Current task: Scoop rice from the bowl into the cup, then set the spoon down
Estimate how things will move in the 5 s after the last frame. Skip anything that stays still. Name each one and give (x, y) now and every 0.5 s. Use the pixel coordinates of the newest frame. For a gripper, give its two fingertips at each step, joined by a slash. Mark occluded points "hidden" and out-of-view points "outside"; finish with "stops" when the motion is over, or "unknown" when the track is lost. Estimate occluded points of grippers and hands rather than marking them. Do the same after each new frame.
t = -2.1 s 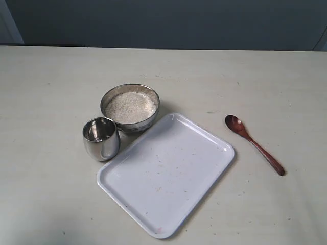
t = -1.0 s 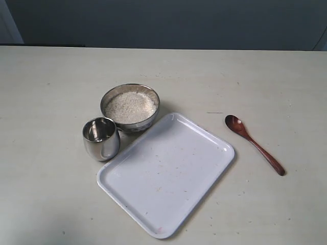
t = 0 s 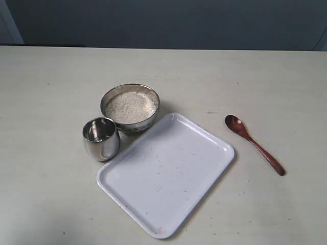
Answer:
dark red wooden spoon: (254, 145) (254, 145) (254, 145) (254, 145) (254, 145) (257, 140) (255, 112) (214, 75) hidden hidden hidden
black robot gripper: outside outside (283, 139)/(293, 129) (267, 152)/(279, 142) (264, 164)/(275, 155) (268, 161)/(275, 156) (270, 130)/(275, 124) (222, 83)/(224, 77) (177, 94)/(178, 88) (167, 97)/(168, 91) (164, 99)/(165, 93)

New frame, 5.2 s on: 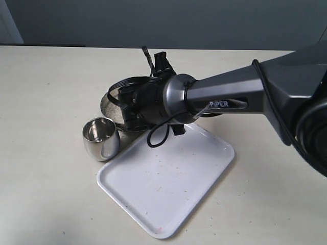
dark red wooden spoon: hidden hidden hidden hidden hidden (153, 101) (149, 113) (144, 118) hidden hidden hidden
black robot gripper: (163, 100)/(164, 94) (159, 103)/(160, 97) (157, 105)/(158, 99) (163, 106)/(164, 100) (167, 106)/(168, 100) (170, 106)/(172, 100) (168, 118)/(169, 112) (163, 121)/(164, 115) (154, 119)/(155, 113) (144, 117)/(145, 111) (142, 115)/(143, 109)

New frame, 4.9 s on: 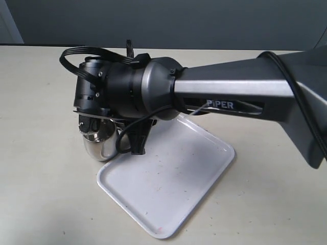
dark red wooden spoon: hidden hidden hidden hidden hidden hidden (125, 112) (123, 110) (121, 106) (121, 102) (133, 115)
black robot gripper: (143, 115)/(144, 109) (142, 115)/(143, 109) (142, 115)/(143, 109) (142, 116)/(143, 109) (143, 116)/(144, 110) (146, 115)/(146, 109) (145, 112)/(144, 106) (143, 109)/(142, 103) (141, 105)/(140, 99) (143, 102)/(142, 96) (155, 118)/(154, 112)

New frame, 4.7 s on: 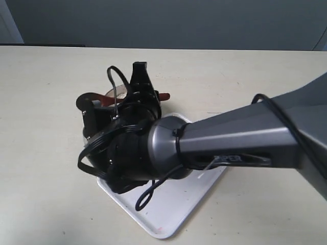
dark red wooden spoon: (123, 100) (140, 124) (157, 148) (166, 164) (164, 167) stops
black robot gripper: (145, 101)/(144, 95) (161, 129)/(161, 123) (177, 157)/(179, 151) (185, 175)/(187, 169) (184, 177)/(188, 167) (184, 179)/(189, 164) (291, 105)/(301, 89) outside outside outside outside

